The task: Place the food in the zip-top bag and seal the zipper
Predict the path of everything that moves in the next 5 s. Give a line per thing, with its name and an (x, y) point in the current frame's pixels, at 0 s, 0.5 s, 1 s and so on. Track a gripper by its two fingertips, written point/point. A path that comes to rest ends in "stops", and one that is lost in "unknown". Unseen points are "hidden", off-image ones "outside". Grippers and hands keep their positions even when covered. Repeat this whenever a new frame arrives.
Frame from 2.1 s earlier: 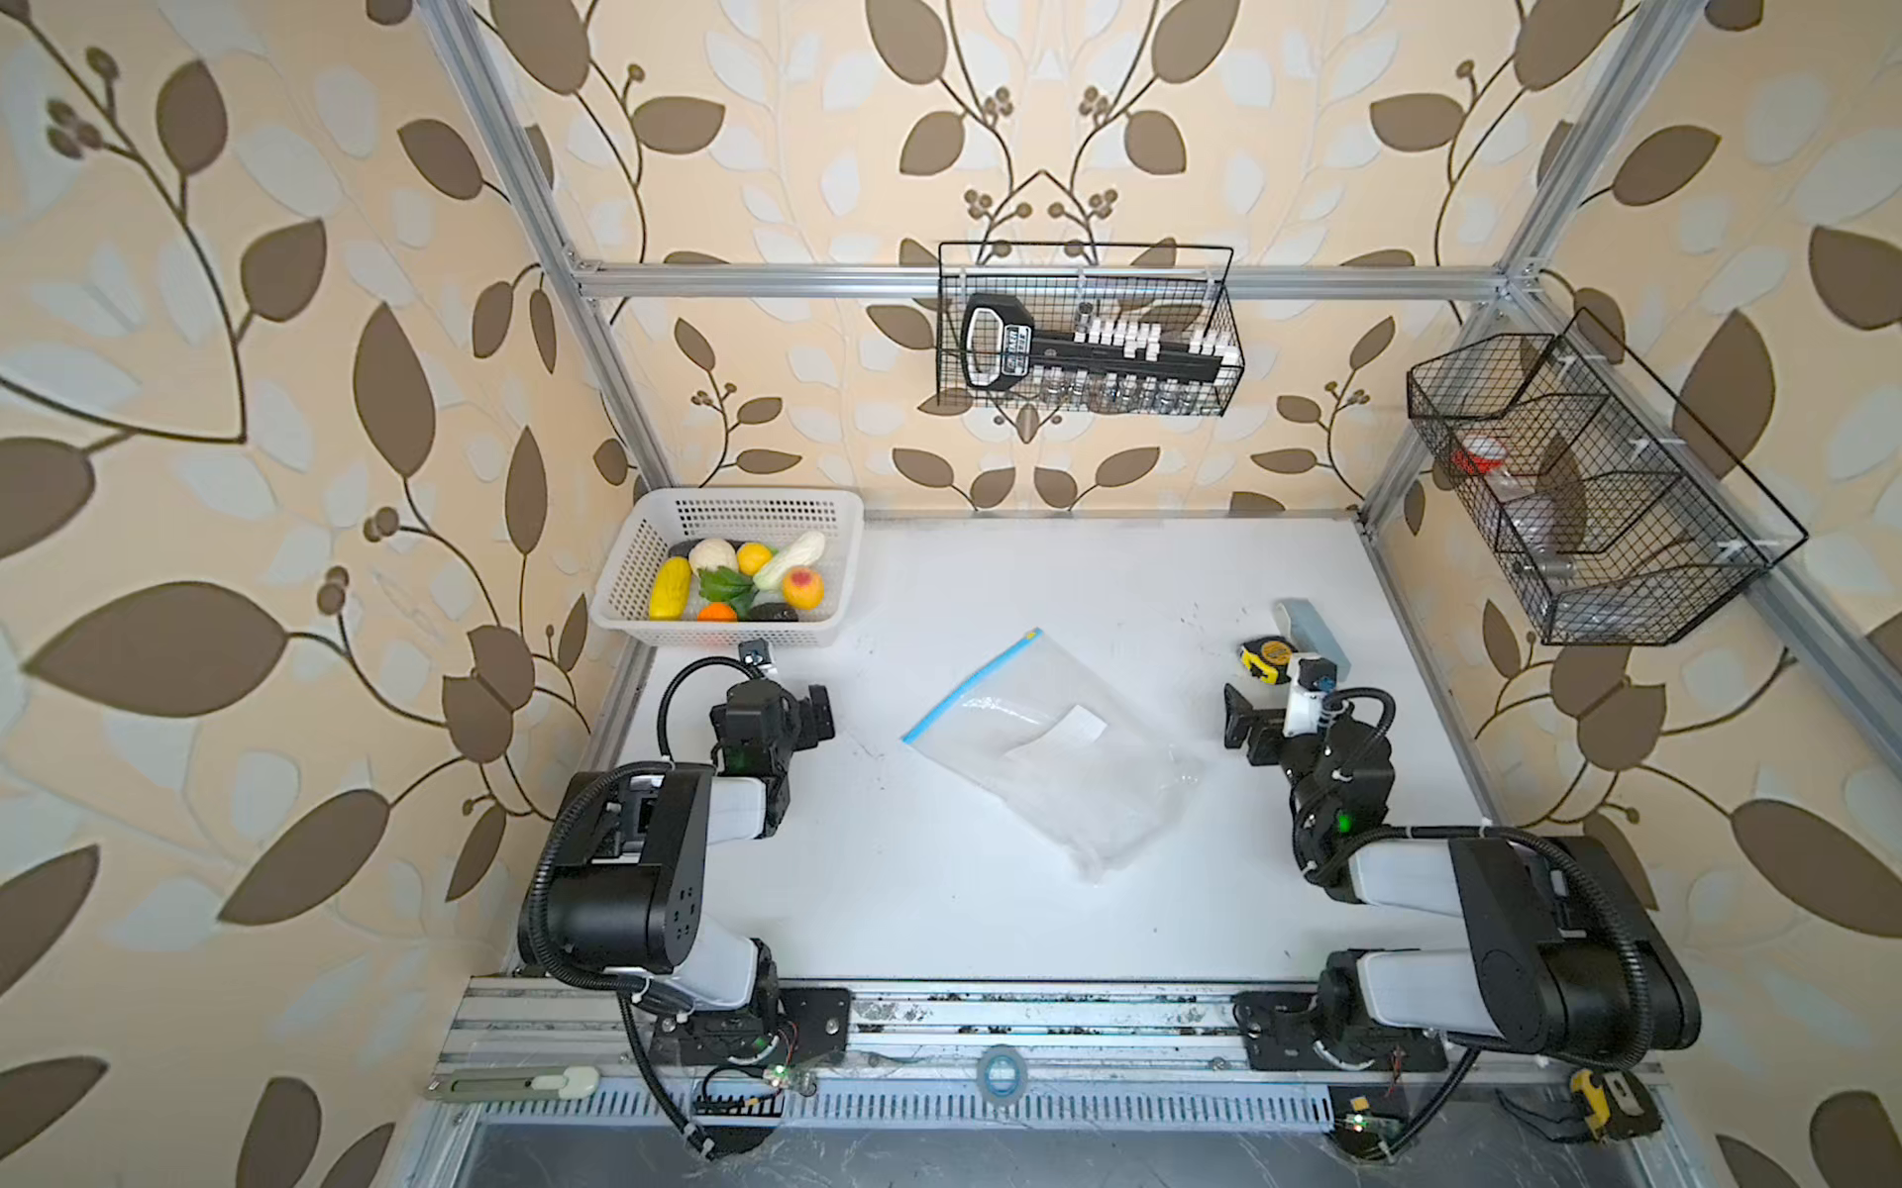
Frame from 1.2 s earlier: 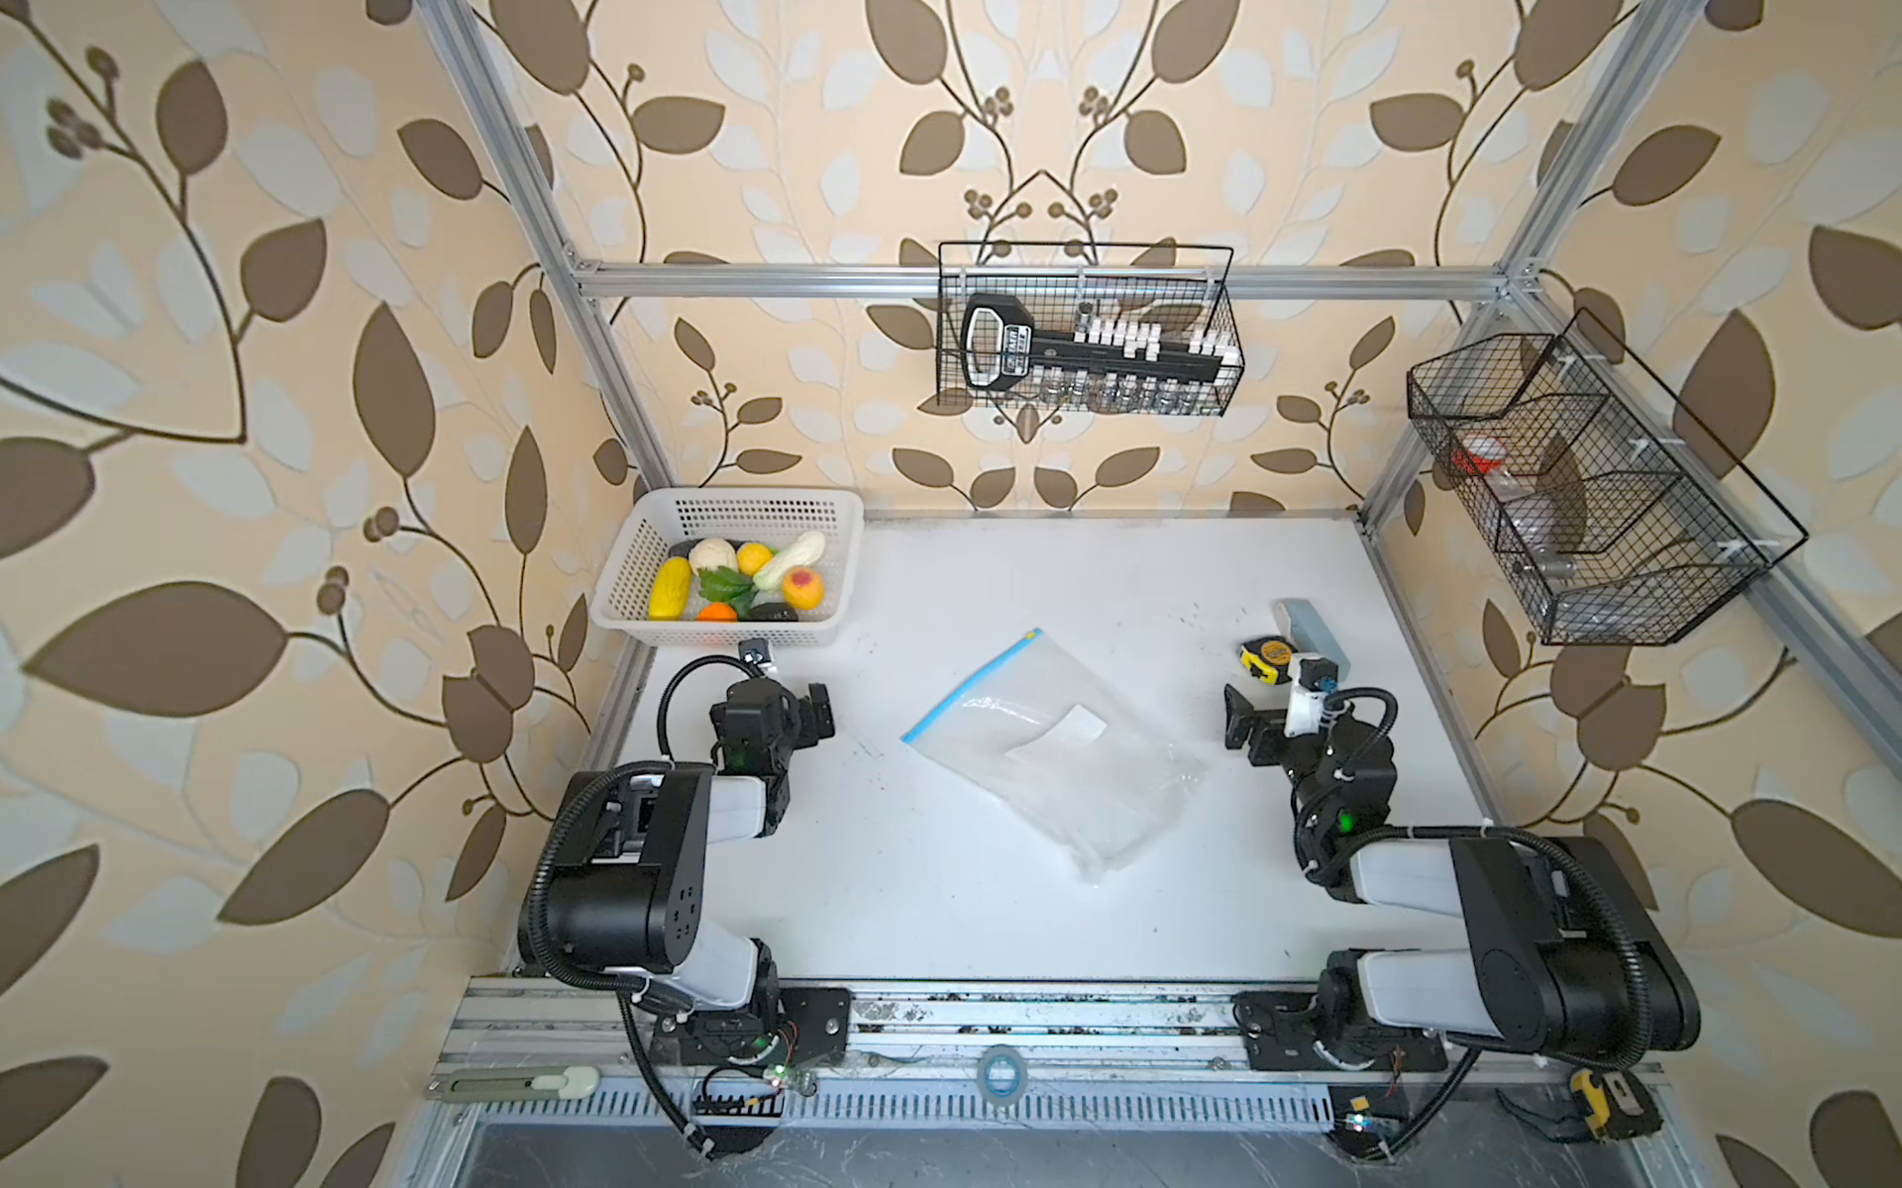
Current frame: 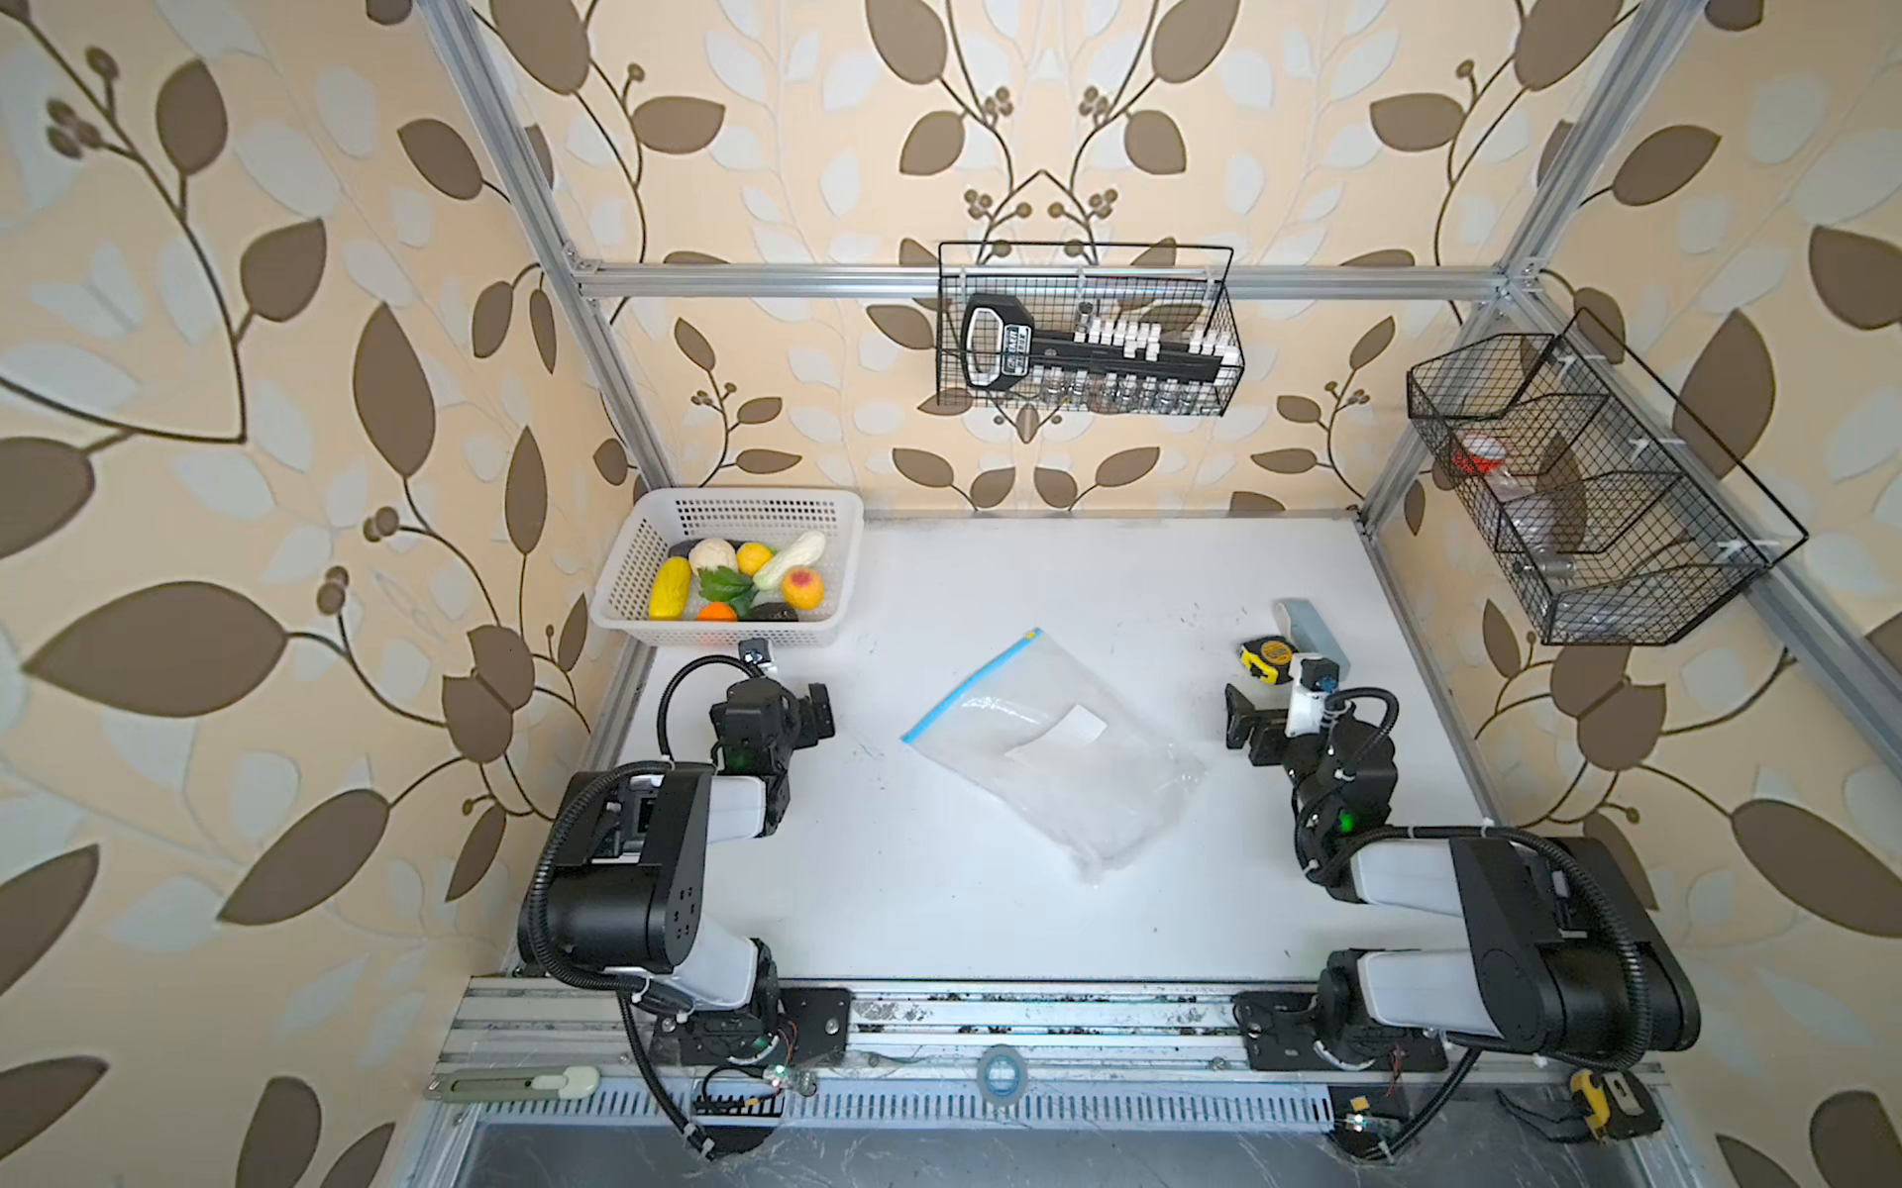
clear zip-top bag with blue zipper: (1058, 748) (1058, 748) (1058, 748) (1058, 748) (1058, 748) (1058, 748) (1058, 748) (1058, 748) (1059, 742) (1069, 728) (1085, 716)
robot's left gripper: (745, 702)/(815, 690) (745, 702)/(815, 690) (745, 702)/(815, 690) (748, 702)/(818, 691) (750, 656)/(824, 640) (802, 688)/(875, 667) (826, 746)/(895, 717) (837, 767)/(903, 732) (848, 771)/(912, 734) (855, 776)/(918, 739) (905, 739)/(967, 708)
robot's right gripper: (1230, 689)/(1301, 685) (1230, 688)/(1301, 684) (1231, 687)/(1303, 684) (1253, 650)/(1334, 656) (1231, 665)/(1311, 679) (1221, 733)/(1290, 762) (1182, 815)/(1245, 840) (1108, 874)/(1187, 848) (1091, 877)/(1166, 841) (1159, 823)/(1238, 820) (1191, 799)/(1268, 814)

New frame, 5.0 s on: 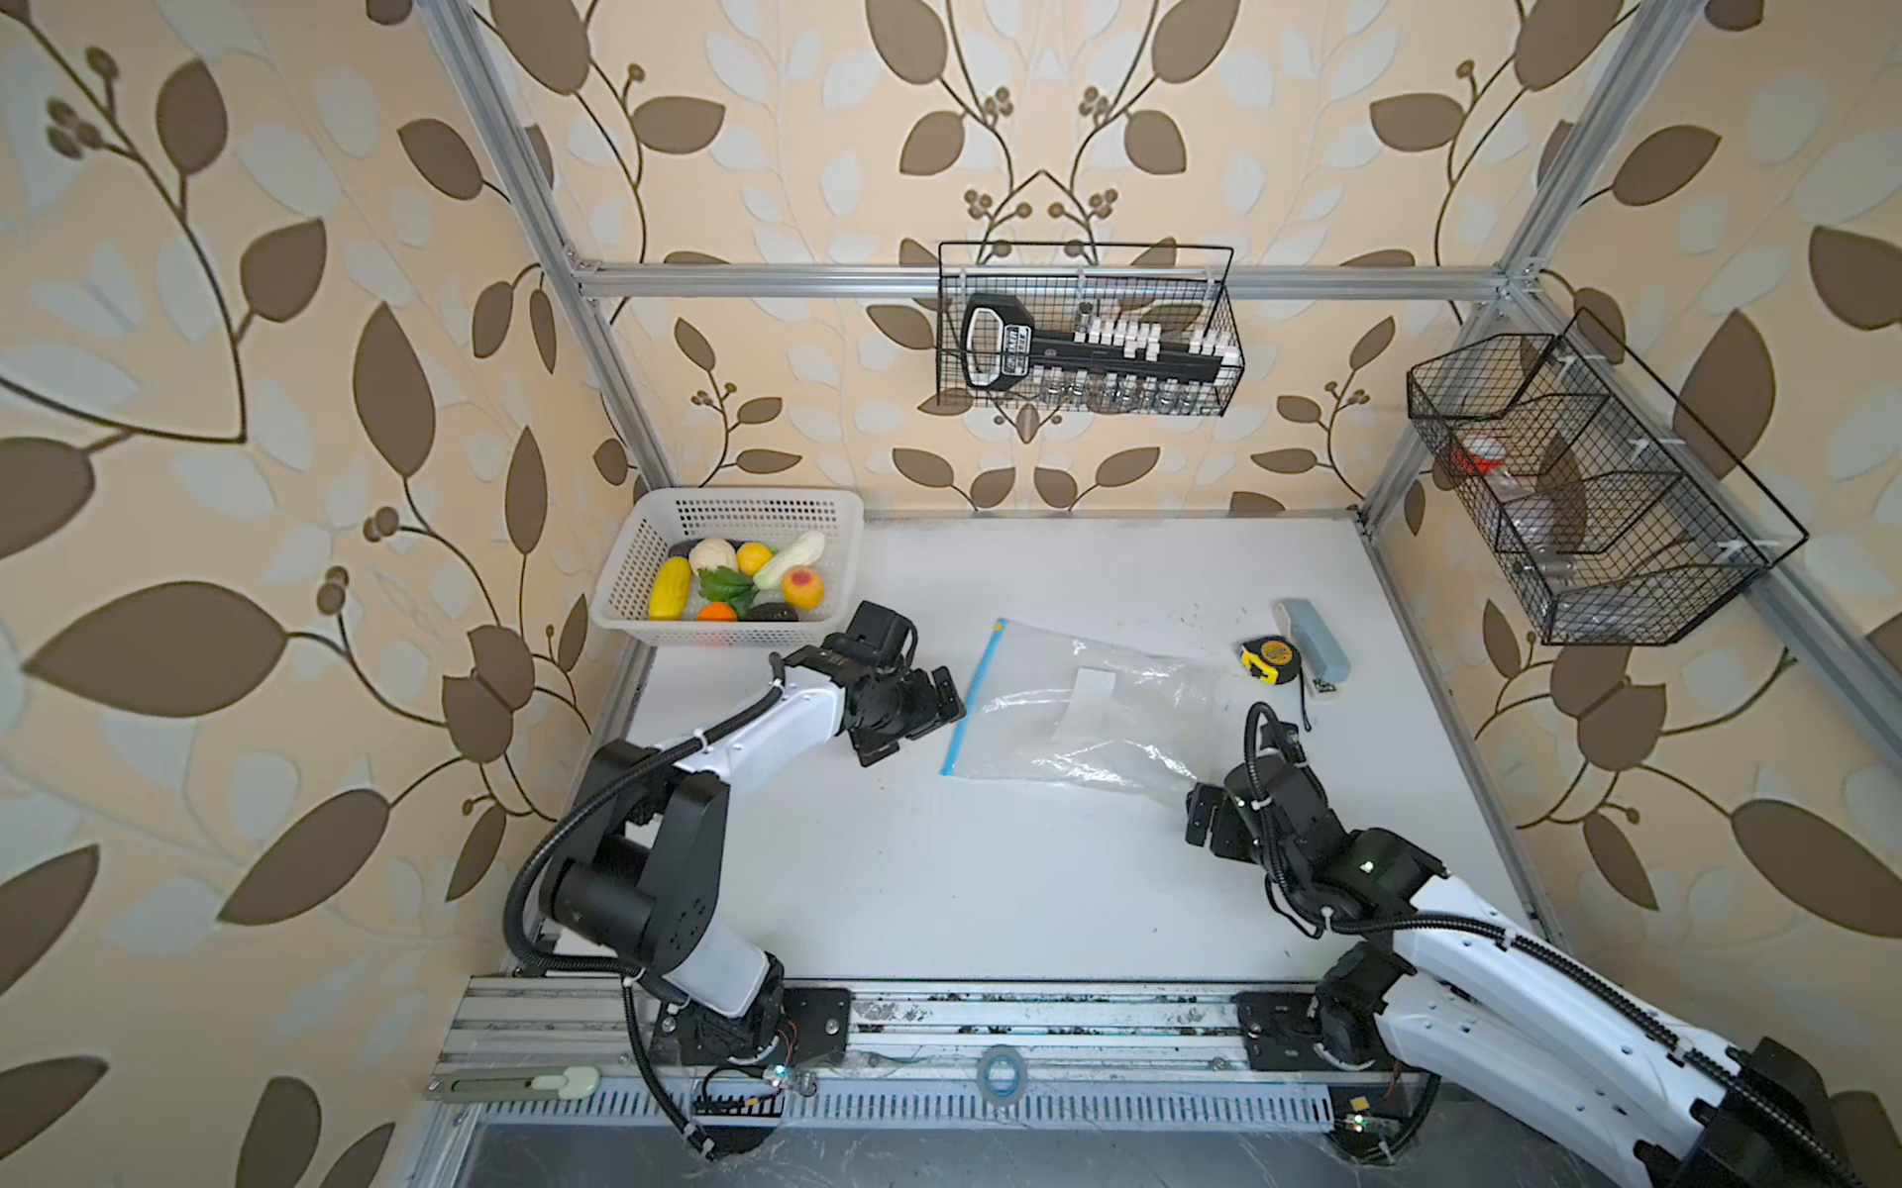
clear zip-top bag with blue zipper: (1085, 716) (1086, 716) (1096, 722) (1132, 742) stops
robot's left gripper: (900, 744)/(962, 712) (943, 711)/(1000, 683) (980, 707)/(1031, 684) (1005, 765)/(1055, 743) (866, 773)/(921, 739) (828, 814)/(885, 775) (804, 836)/(861, 791) stops
robot's right gripper: (1192, 800)/(1269, 815) (1184, 785)/(1259, 802) (1189, 737)/(1258, 762) (1186, 729)/(1259, 747) (1079, 699)/(1161, 693) (992, 729)/(1055, 712) (995, 734)/(1044, 721) (1006, 743)/(1047, 730) (1013, 740)/(1051, 727) (1022, 740)/(1048, 732) (1031, 743)/(1051, 737)

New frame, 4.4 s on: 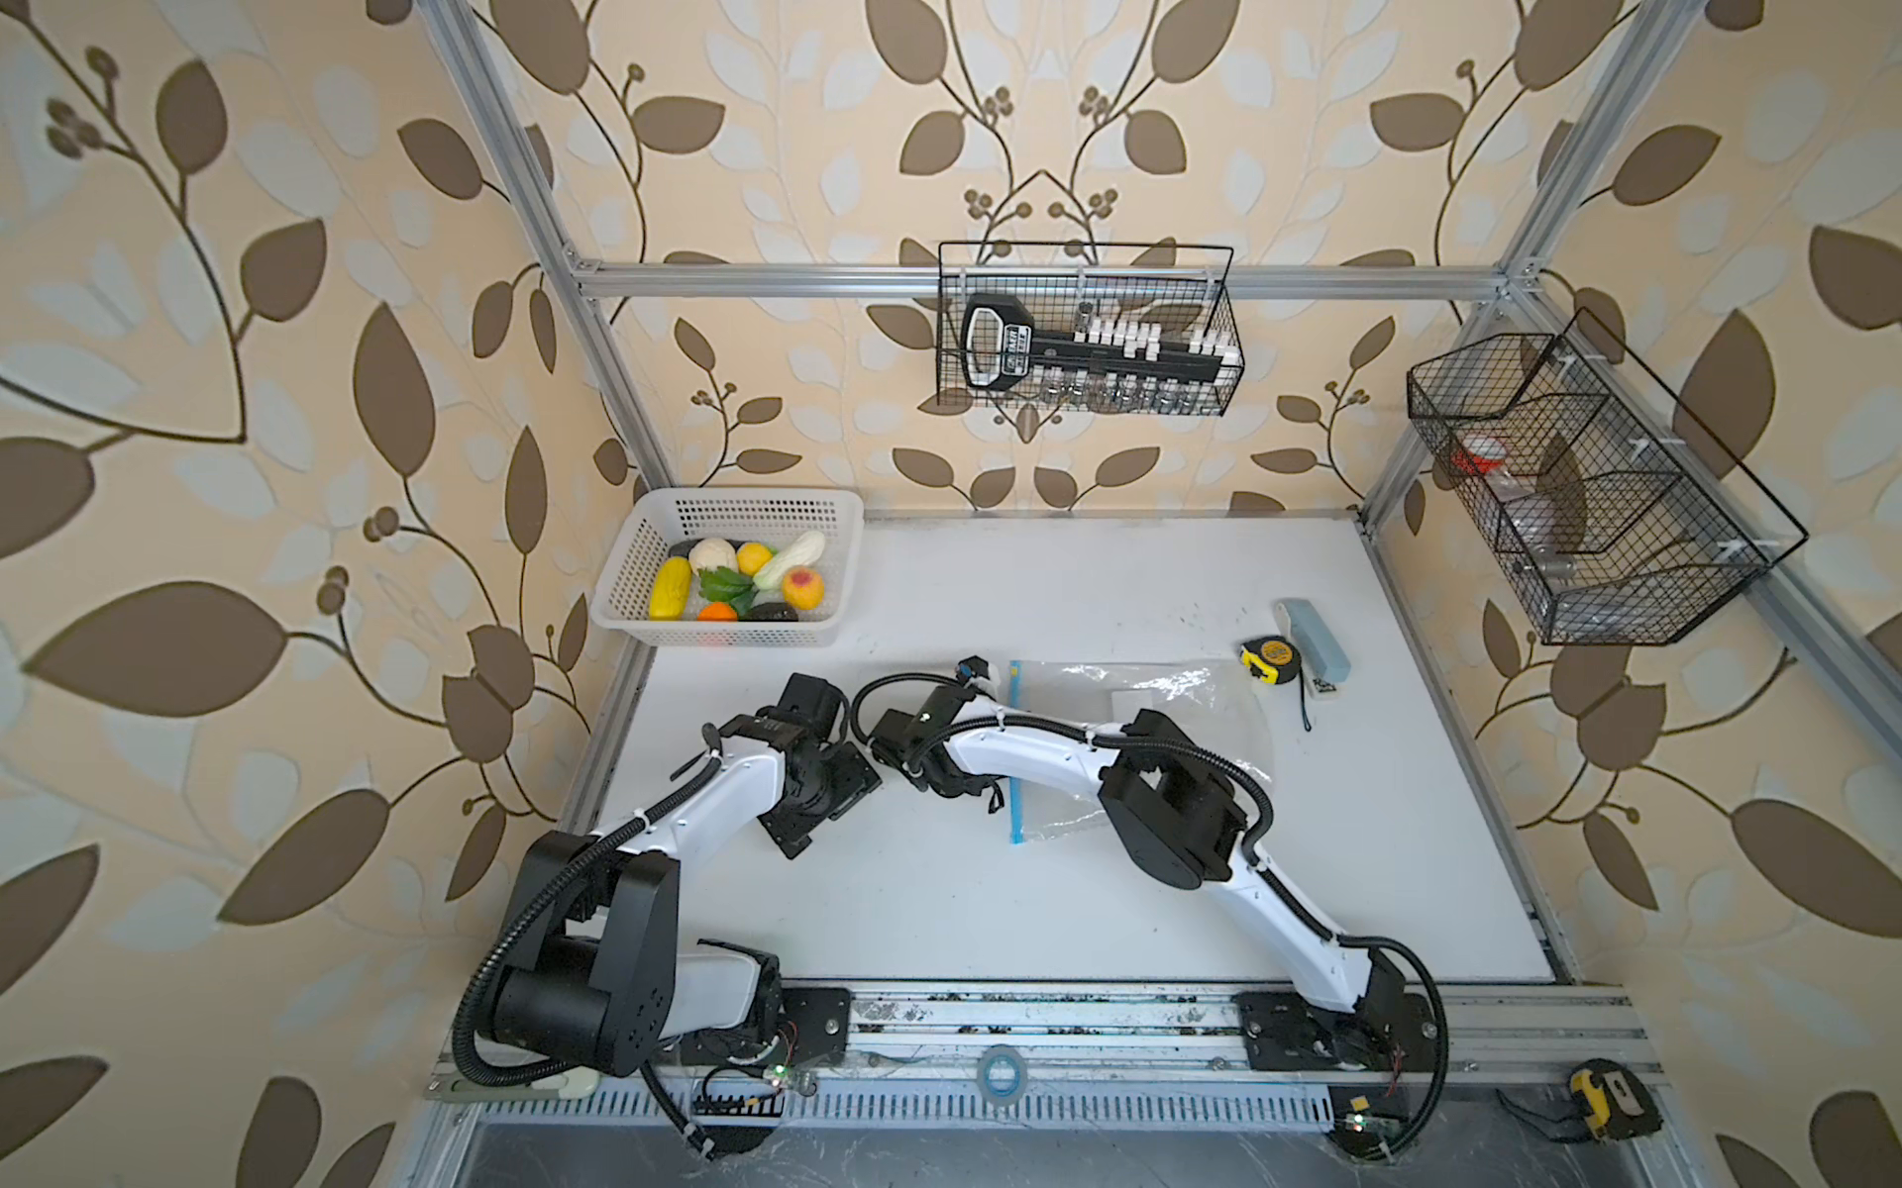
clear zip-top bag with blue zipper: (1135, 742) (1143, 742) (1151, 742) (1154, 732) (1143, 711) (1132, 704) (1133, 704) (1138, 708) (1142, 715) (1164, 727) (1173, 736)
robot's left gripper: (810, 836)/(864, 790) (811, 838)/(865, 792) (812, 837)/(865, 791) (816, 836)/(869, 792) (887, 786)/(932, 752) (971, 732)/(1004, 714) (1002, 725)/(1027, 711) (1023, 719)/(1026, 717) (1028, 721)/(1028, 721) (1049, 733)/(1050, 733) (1062, 760)/(1063, 759)
robot's right gripper: (1019, 740)/(1050, 731) (1029, 741)/(1050, 736) (1043, 744)/(1052, 742) (1050, 727)/(1051, 727) (1046, 704)/(1047, 704) (1033, 701)/(1035, 701) (1033, 699)/(1035, 699) (1045, 699)/(1046, 699) (1062, 696)/(1064, 696) (1093, 701)/(1095, 701) (1110, 711)/(1112, 711)

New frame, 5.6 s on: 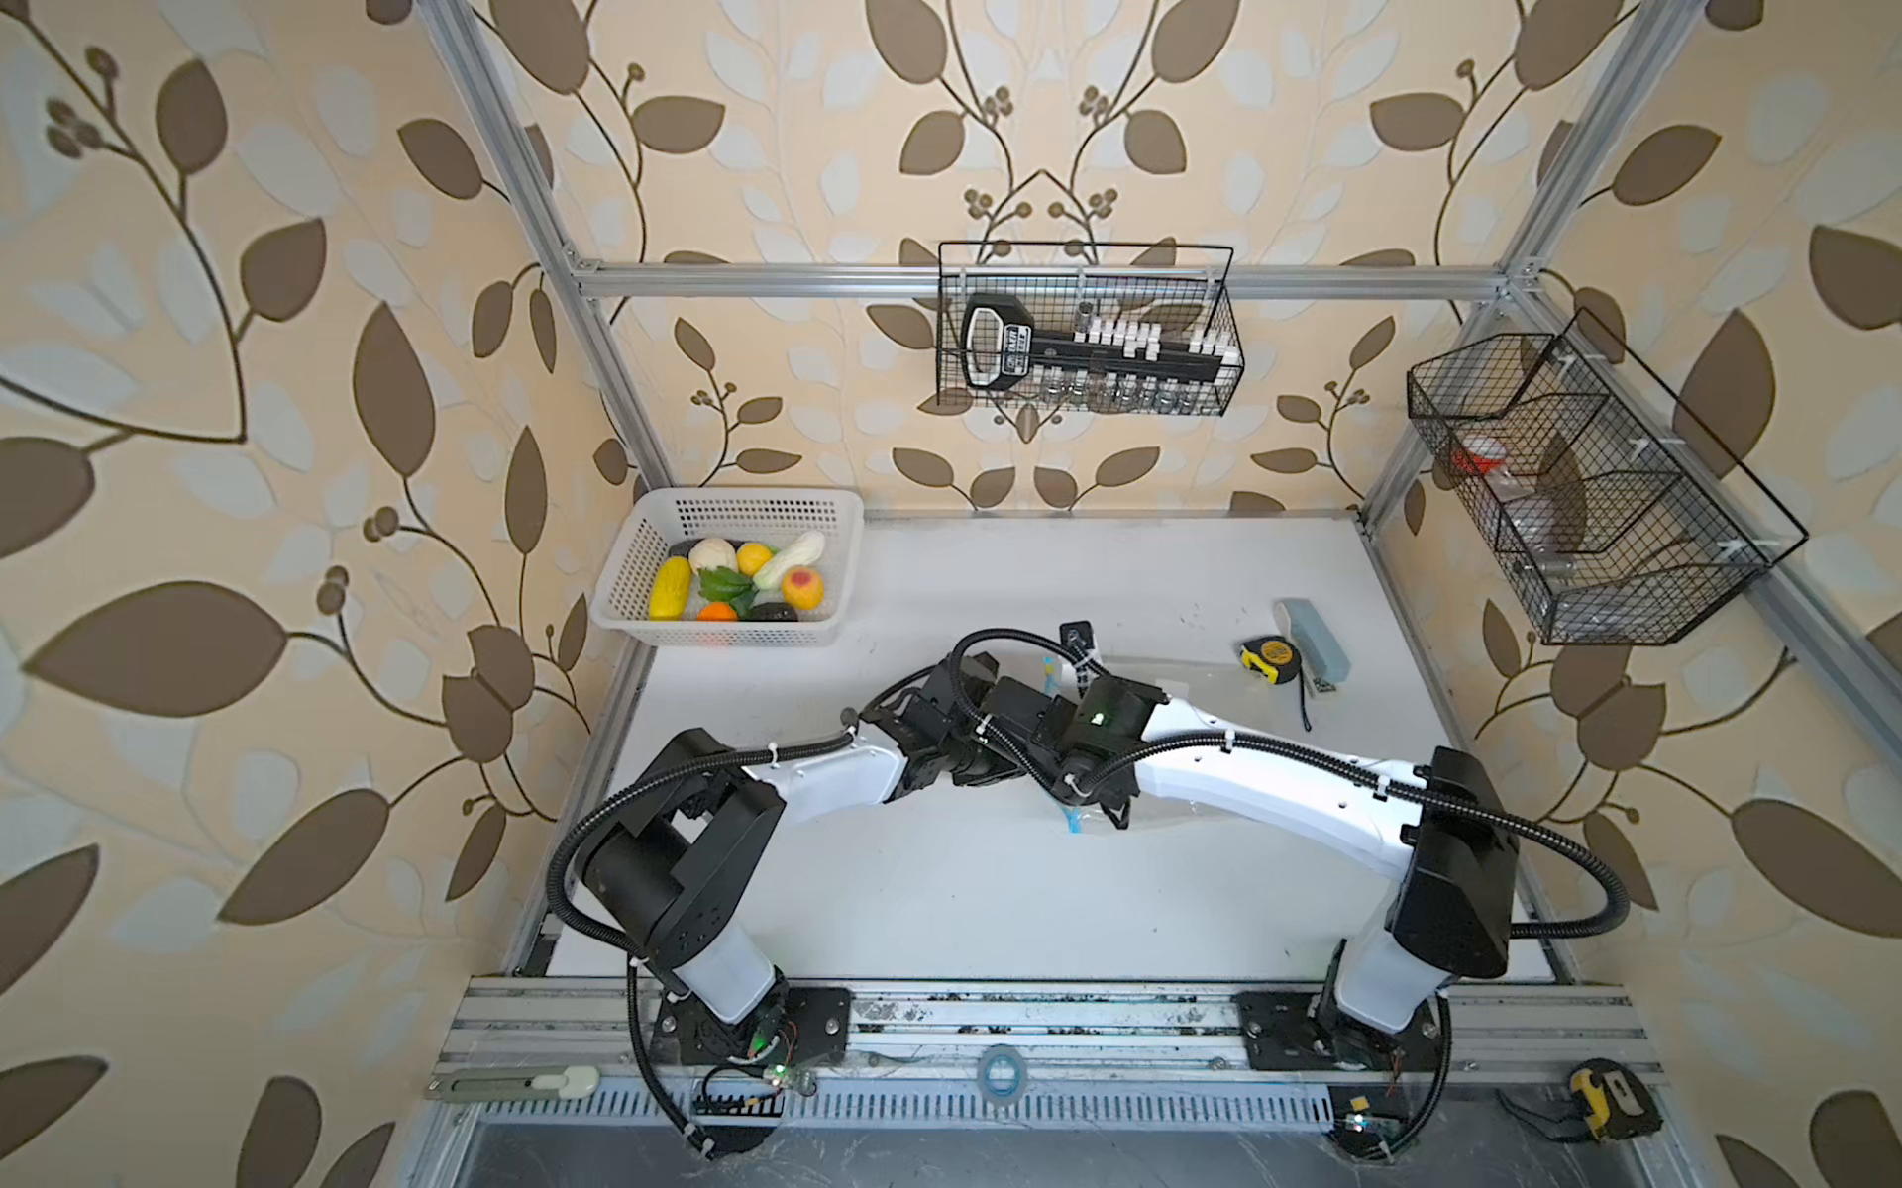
robot's left gripper: (1033, 758)/(1044, 755) (1023, 740)/(1054, 734) (1035, 713)/(1066, 708) (1025, 718)/(1043, 714) (1014, 721)/(1040, 715) (991, 724)/(1027, 716) (911, 668)/(960, 651) (842, 615)/(896, 590) (819, 603)/(871, 577) (839, 607)/(887, 581) (860, 611)/(908, 586)

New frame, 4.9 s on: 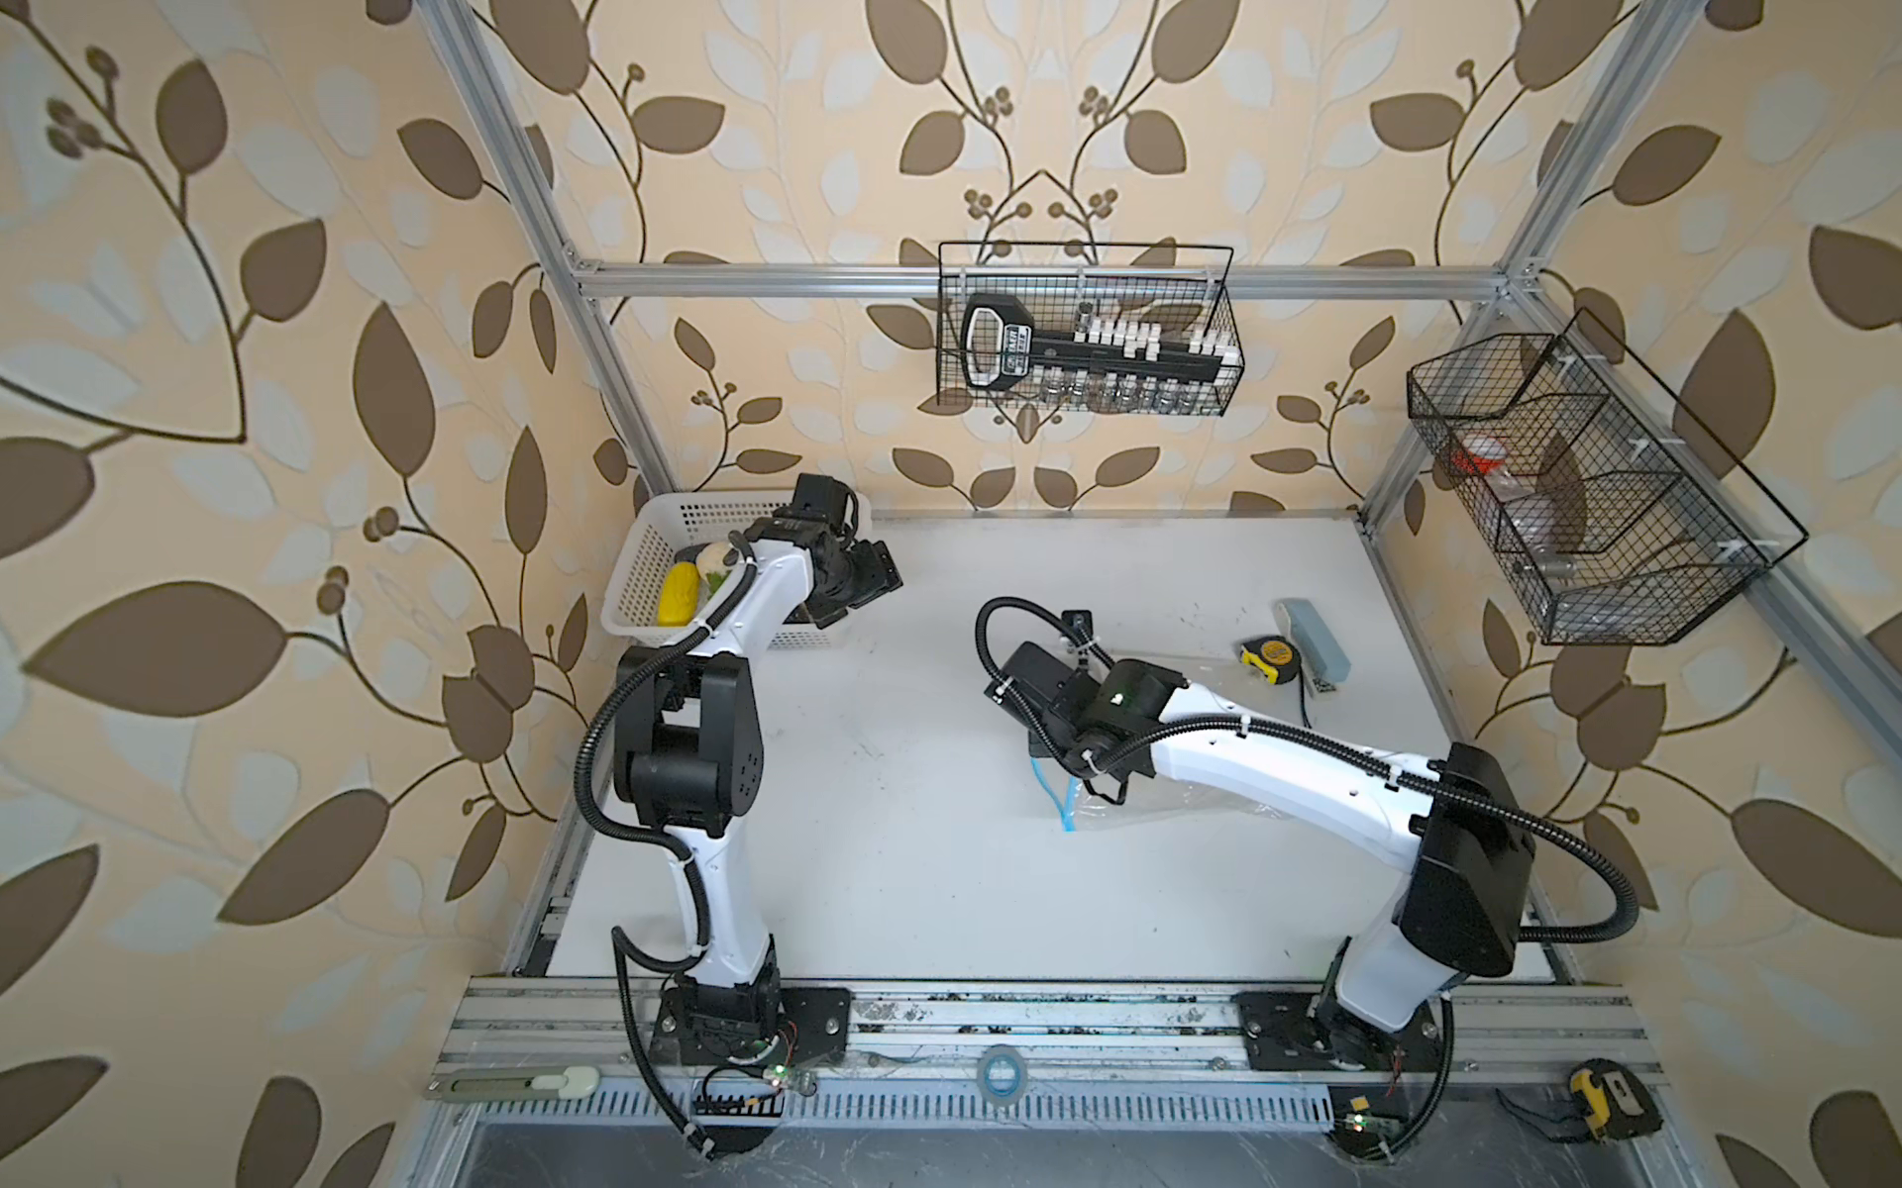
white plastic basket of toy food: (740, 570) (767, 585) (811, 609) (841, 617) (856, 622) stops
robot's left gripper: (851, 609)/(899, 583) (889, 625)/(936, 602) (921, 667)/(965, 643) (958, 676)/(998, 648) (974, 674)/(1012, 643) (941, 642)/(990, 617) (902, 648)/(954, 624) (905, 654)/(957, 632) (910, 657)/(959, 637) stops

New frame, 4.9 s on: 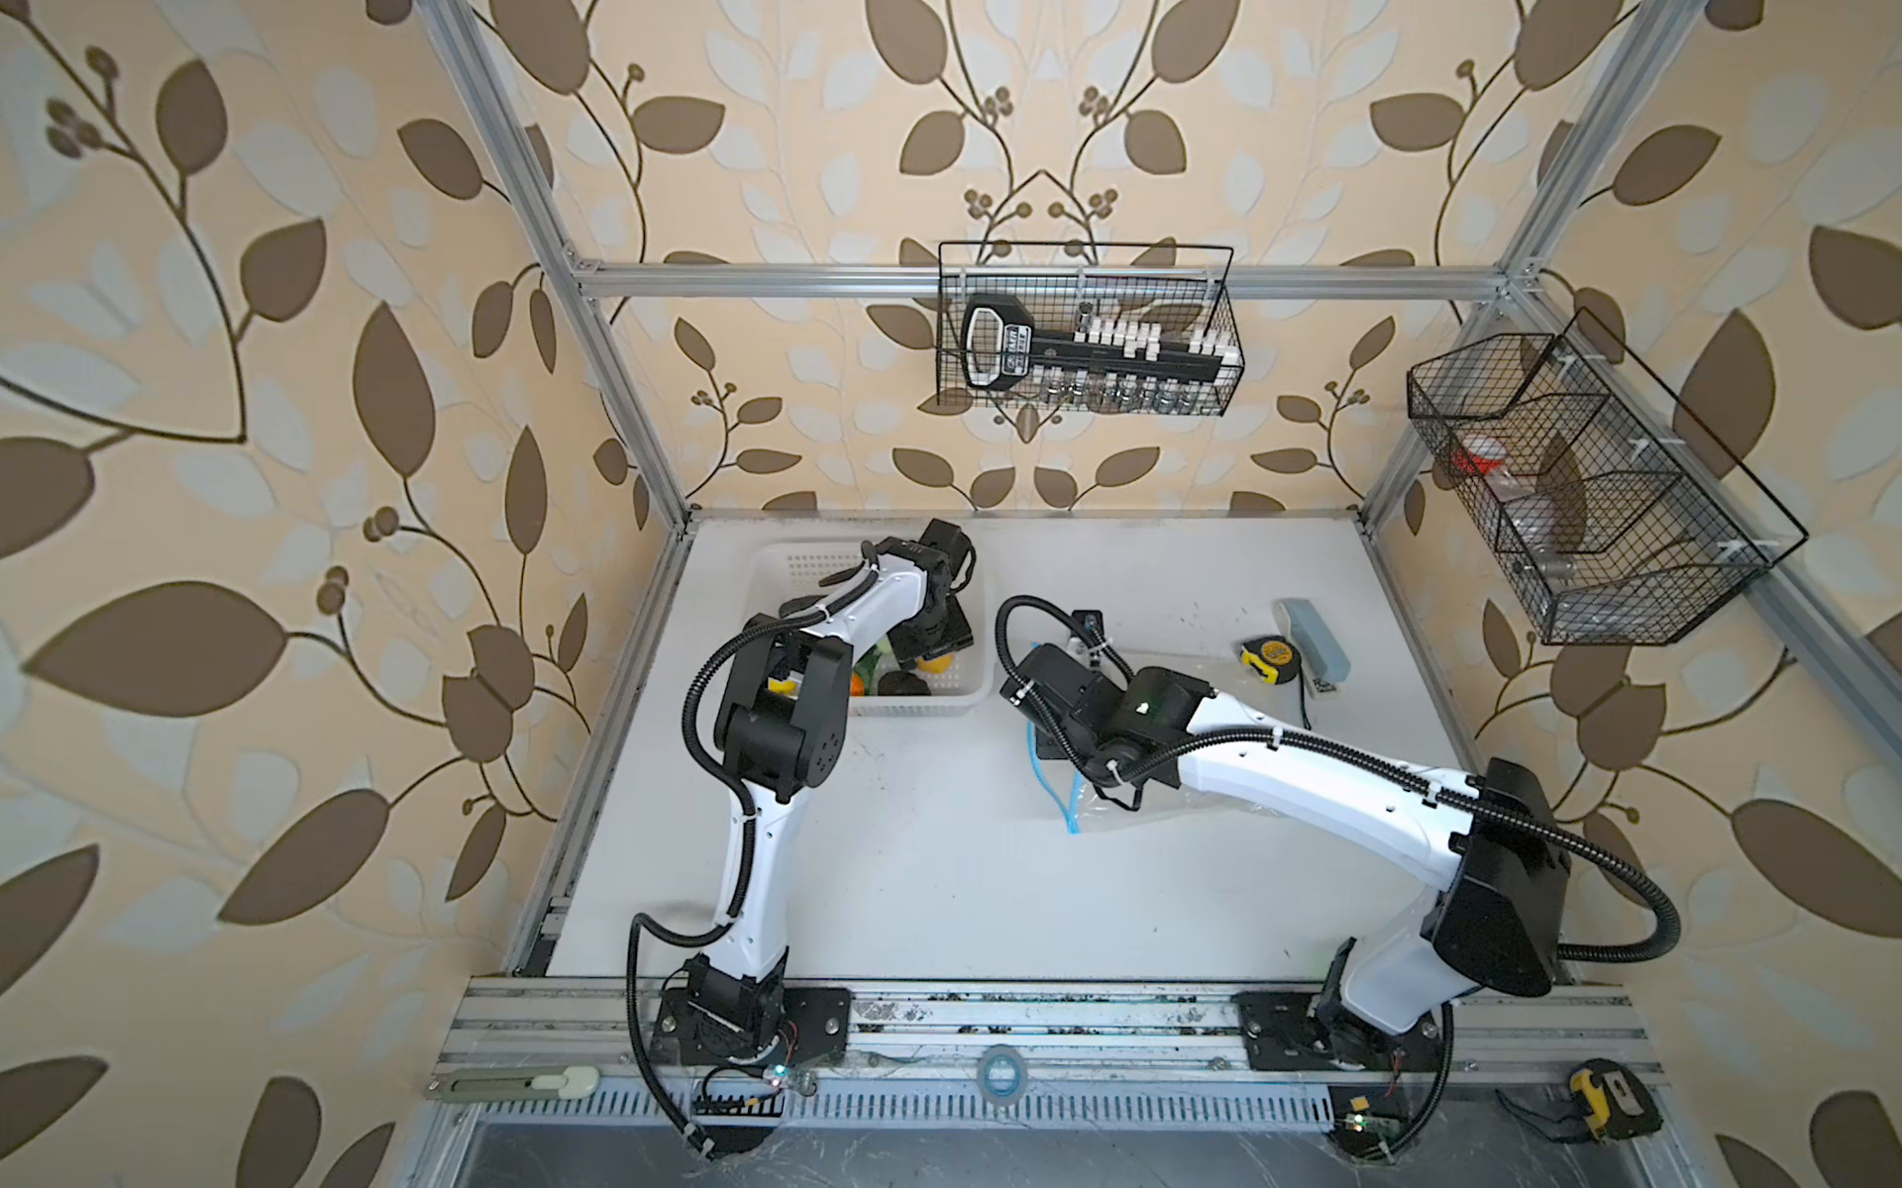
yellow-red toy peach: (930, 653) (928, 649) (923, 645) (931, 655) (968, 677) (1005, 691) (1022, 702) (1029, 710) (1031, 716) (1033, 724) (1045, 736)
robot's left gripper: (919, 663)/(956, 649) (913, 658)/(950, 643) (905, 652)/(943, 636) (915, 663)/(952, 642) (953, 696)/(987, 670) (998, 702)/(1031, 674) (1011, 712)/(1042, 684) (1016, 720)/(1047, 691) (1019, 726)/(1050, 698) stops

